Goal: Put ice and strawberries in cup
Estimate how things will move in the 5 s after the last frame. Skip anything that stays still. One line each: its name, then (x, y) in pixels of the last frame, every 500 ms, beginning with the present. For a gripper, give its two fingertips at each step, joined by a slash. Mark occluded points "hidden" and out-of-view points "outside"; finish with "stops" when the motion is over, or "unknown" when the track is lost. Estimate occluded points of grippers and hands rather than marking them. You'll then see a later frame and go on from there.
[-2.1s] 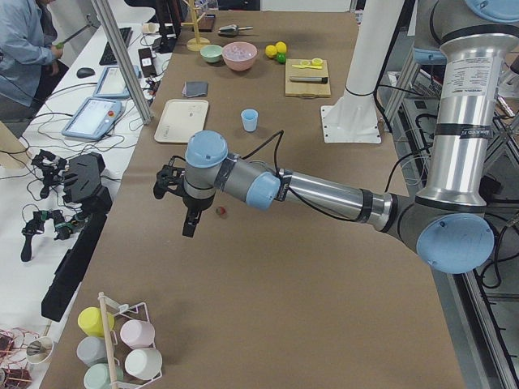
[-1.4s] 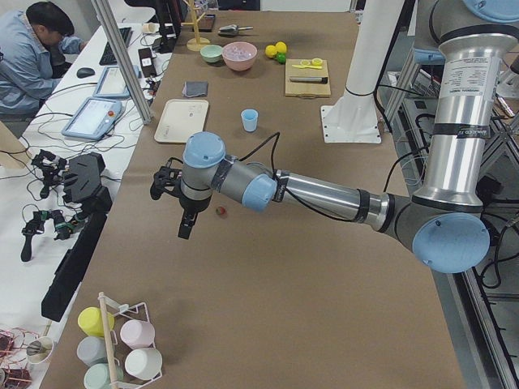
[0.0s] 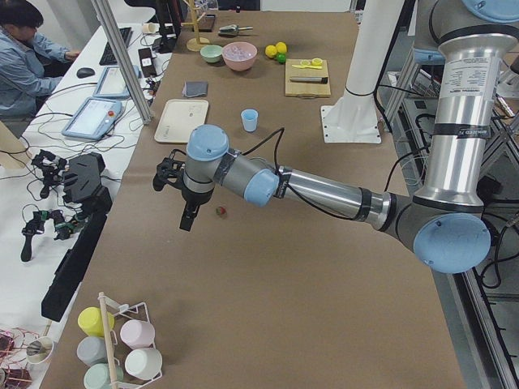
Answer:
robot's left gripper: (186, 228)/(196, 203) (186, 228)/(196, 203) (180, 226)/(191, 200) (176, 222)/(187, 197) stops
robot's right gripper: (238, 14)/(239, 9) (232, 31)/(235, 26) (234, 47)/(237, 41) (240, 56)/(243, 48) (246, 59)/(249, 51) (249, 62)/(251, 53) stops

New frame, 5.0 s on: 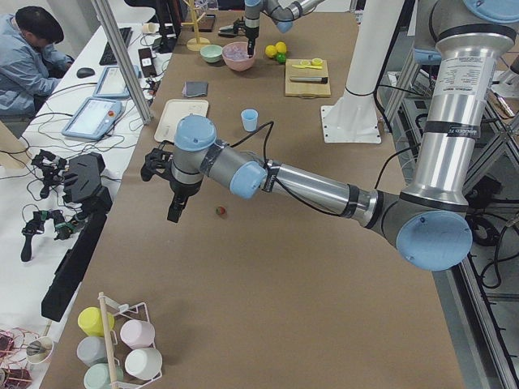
clear ice cube: hidden hidden (233, 49) (235, 59) (240, 76) (246, 92) (252, 105) (253, 107) hidden hidden hidden
robot's right gripper: (250, 61)/(251, 57) (245, 57)/(246, 53) (234, 51)/(235, 47) (232, 62)/(234, 58) (240, 81)/(242, 77) (247, 99)/(249, 95) (249, 109)/(251, 104) (250, 111)/(252, 106) (252, 113)/(254, 108) (250, 115)/(252, 110) (247, 116)/(250, 108)

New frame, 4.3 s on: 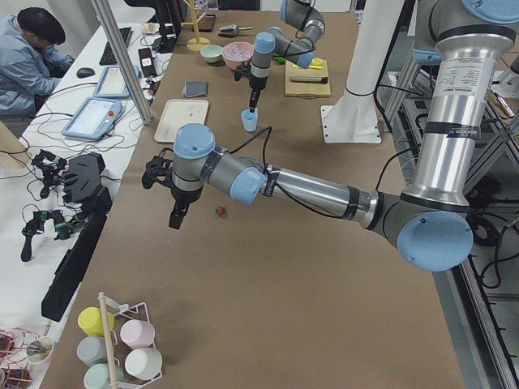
robot's right gripper: (251, 114)/(253, 109) (249, 116)/(251, 110) (243, 111)/(247, 101) (234, 79)/(237, 70) (235, 62)/(236, 53) (247, 54)/(245, 44) (250, 53)/(247, 43) (247, 57)/(243, 47) (247, 59)/(243, 50) stops

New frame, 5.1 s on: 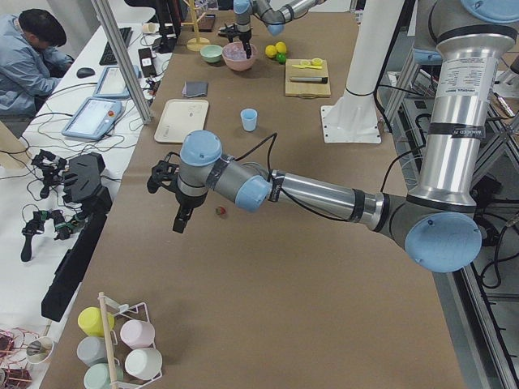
clear ice cube: hidden hidden hidden hidden hidden (239, 55) (241, 67) (244, 79) (246, 91) (247, 104) hidden
robot's right gripper: (248, 60)/(245, 53) (248, 60)/(246, 53) (248, 59)/(246, 54) (247, 59)/(246, 55) (245, 58)/(244, 54) (239, 58)/(238, 54) (238, 68)/(238, 65) (244, 84)/(244, 80) (247, 99)/(247, 95) (246, 110)/(246, 106) (247, 114)/(248, 110)

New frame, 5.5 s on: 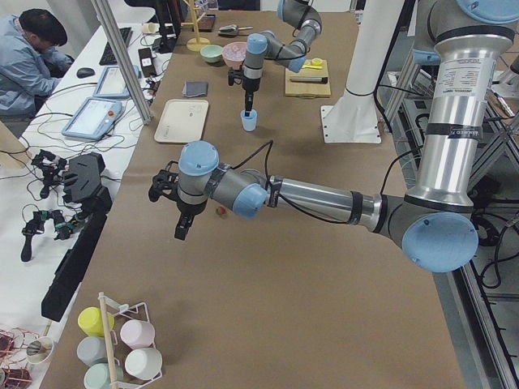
robot's right gripper: (246, 118)/(246, 111) (236, 108)/(236, 100) (225, 78)/(225, 72) (223, 54)/(223, 48) (234, 50)/(233, 44) (246, 55)/(244, 48) (251, 58)/(248, 51) (253, 61)/(250, 54) stops

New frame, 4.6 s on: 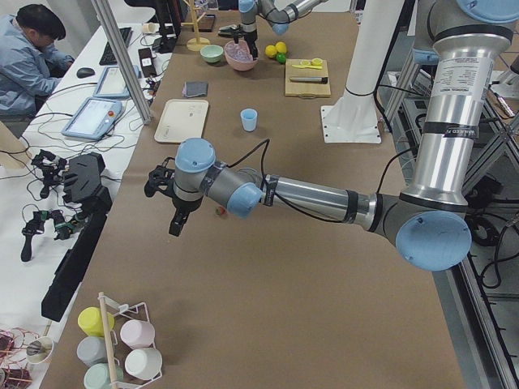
clear ice cube: hidden hidden hidden hidden hidden (246, 53) (242, 55) (237, 59) (241, 73) (243, 86) (245, 98)
robot's right gripper: (255, 64)/(251, 57) (254, 63)/(250, 56) (253, 62)/(249, 55) (252, 63)/(249, 56) (251, 60)/(250, 58) (248, 57)/(247, 54) (238, 55)/(237, 52) (237, 65)/(236, 62) (242, 78)/(241, 75) (247, 95)/(247, 92) (247, 107)/(247, 104)

